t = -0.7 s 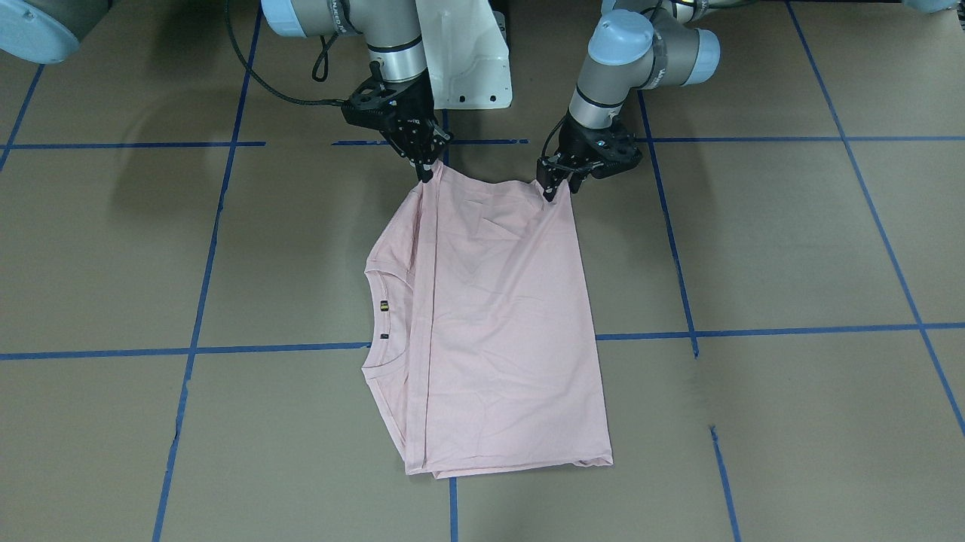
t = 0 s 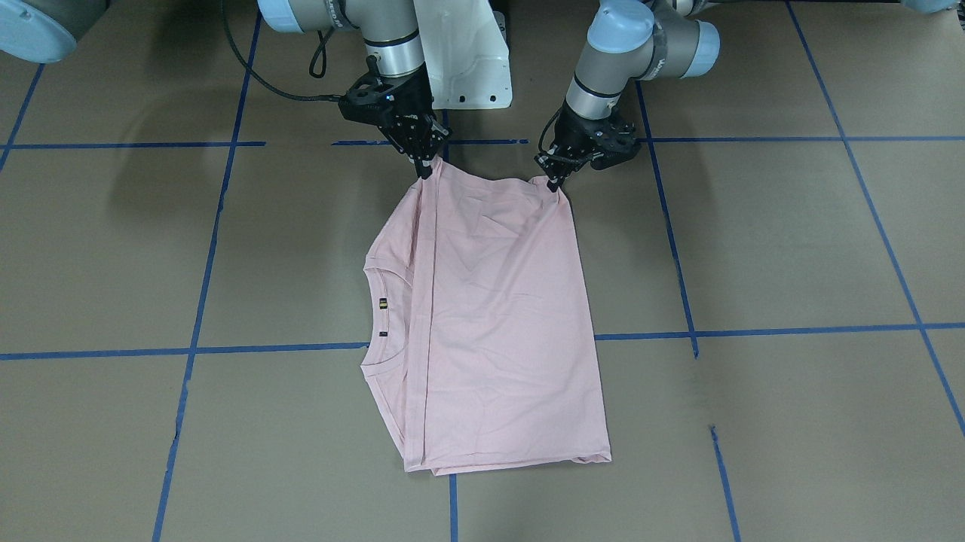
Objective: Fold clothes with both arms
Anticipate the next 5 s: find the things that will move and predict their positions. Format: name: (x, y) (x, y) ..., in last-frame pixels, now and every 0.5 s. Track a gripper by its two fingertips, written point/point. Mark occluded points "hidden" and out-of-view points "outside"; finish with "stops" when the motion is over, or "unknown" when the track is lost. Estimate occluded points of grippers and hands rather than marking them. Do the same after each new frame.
pink T-shirt: (488, 327) (478, 320) (467, 314) (459, 310) stops
robot's left gripper: (553, 191)/(550, 192) (541, 141)/(540, 141) (529, 200)/(528, 200) (547, 297)/(546, 298) (556, 344)/(554, 344) (600, 394)/(568, 400) (685, 370)/(650, 369) (920, 343)/(879, 330) outside outside outside
robot's right gripper: (427, 178)/(426, 177) (404, 121)/(403, 121) (387, 176)/(386, 175) (397, 290)/(396, 290) (391, 341)/(390, 341) (352, 434)/(320, 416) (237, 447)/(187, 421) outside outside outside outside

